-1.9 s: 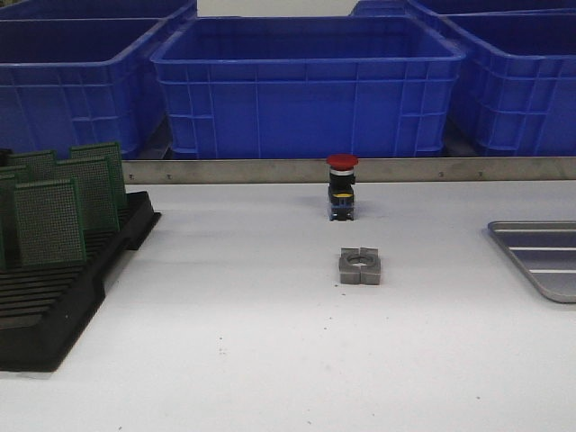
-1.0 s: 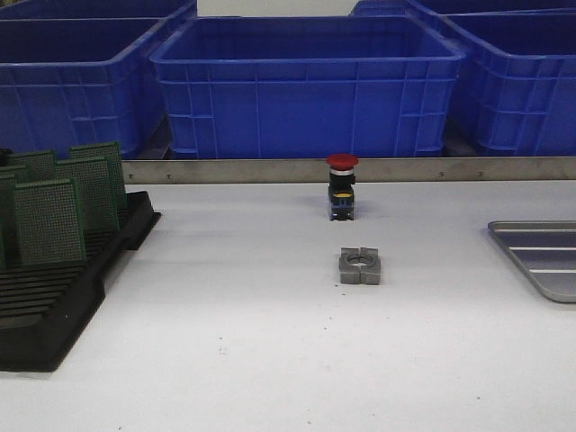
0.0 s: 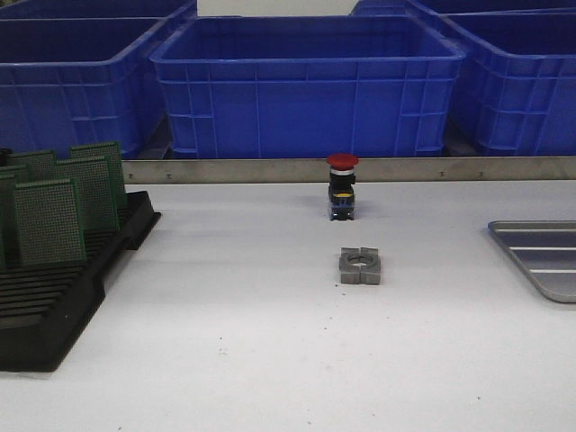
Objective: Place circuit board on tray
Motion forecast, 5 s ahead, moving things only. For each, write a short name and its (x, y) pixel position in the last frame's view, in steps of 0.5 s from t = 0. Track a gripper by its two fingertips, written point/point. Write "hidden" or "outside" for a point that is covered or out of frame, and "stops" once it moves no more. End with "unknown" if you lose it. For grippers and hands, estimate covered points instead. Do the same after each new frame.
green perforated circuit board: (49, 222) (49, 222) (49, 222) (49, 222) (49, 222) (49, 222) (45, 223) (52, 188) (119, 96) (248, 100) (264, 99)
robot's left gripper: outside outside outside (29, 100)/(11, 120) (55, 170)/(35, 190) (54, 197)/(36, 215) (38, 210)/(36, 211) (47, 175)/(47, 175) (114, 84)/(114, 84) (238, 84)/(238, 84) (255, 84)/(255, 84)

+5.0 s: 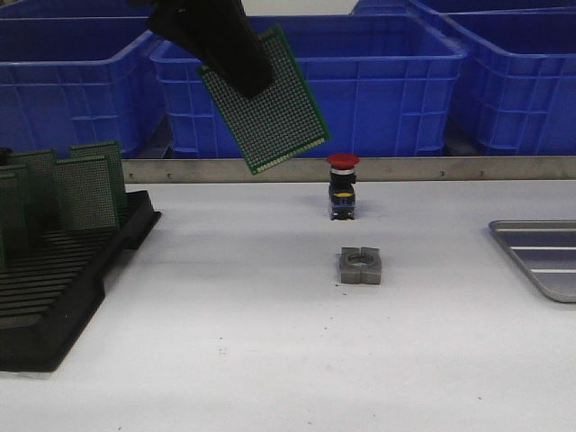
green perforated circuit board: (264, 99) (264, 99) (264, 99) (264, 99) (263, 100) (261, 102) (331, 90) (502, 93) (569, 192) (563, 241) (560, 257)
robot's right gripper: outside outside outside (424, 54)/(446, 58) (309, 85)/(327, 90) (295, 109)/(296, 109) (318, 104)/(318, 105) (533, 86)/(533, 86) outside outside (574, 213)/outside

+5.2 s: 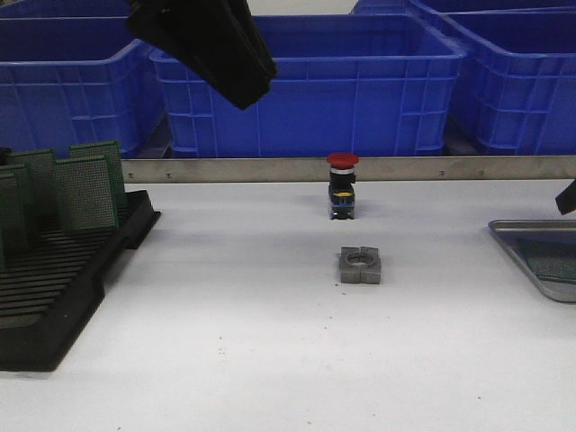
green perforated circuit board: (86, 194) (86, 194) (86, 194) (86, 194) (86, 194) (83, 175) (140, 89) (204, 85) (269, 87) (333, 89) (337, 89)
robot's left gripper: (260, 77)/(250, 91) (186, 67)/(172, 85) (69, 75)/(55, 96) (76, 136)/(64, 159) (81, 178)/(69, 201) (74, 173)/(74, 173) (131, 84)/(131, 84) (300, 65)/(300, 65) (329, 83)/(329, 83) stops
robot's right gripper: outside outside outside outside outside outside outside outside (516, 78)/(530, 105) (437, 45)/(443, 61) (399, 64)/(402, 78)

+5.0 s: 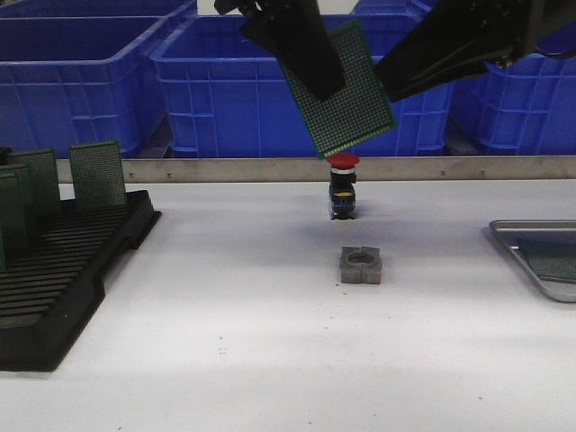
green perforated circuit board: (337, 89) (337, 89) (337, 89) (338, 92) (338, 93) (473, 85) (558, 166) (574, 211) (573, 232) (572, 249) (567, 255)
robot's right gripper: (396, 64)/(400, 79) (386, 72)/(389, 85) (375, 85)/(377, 94) (366, 109)/(367, 110) (365, 109)/(365, 109) (495, 101)/(495, 101) outside outside outside outside outside

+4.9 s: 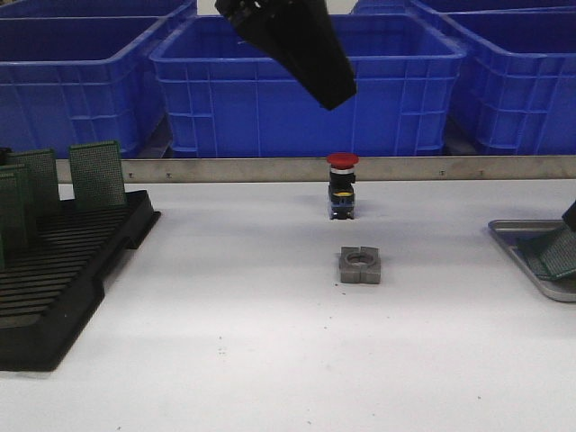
robot's left gripper: (325, 79)/(334, 91) (326, 79)/(335, 90) outside outside outside outside outside stops

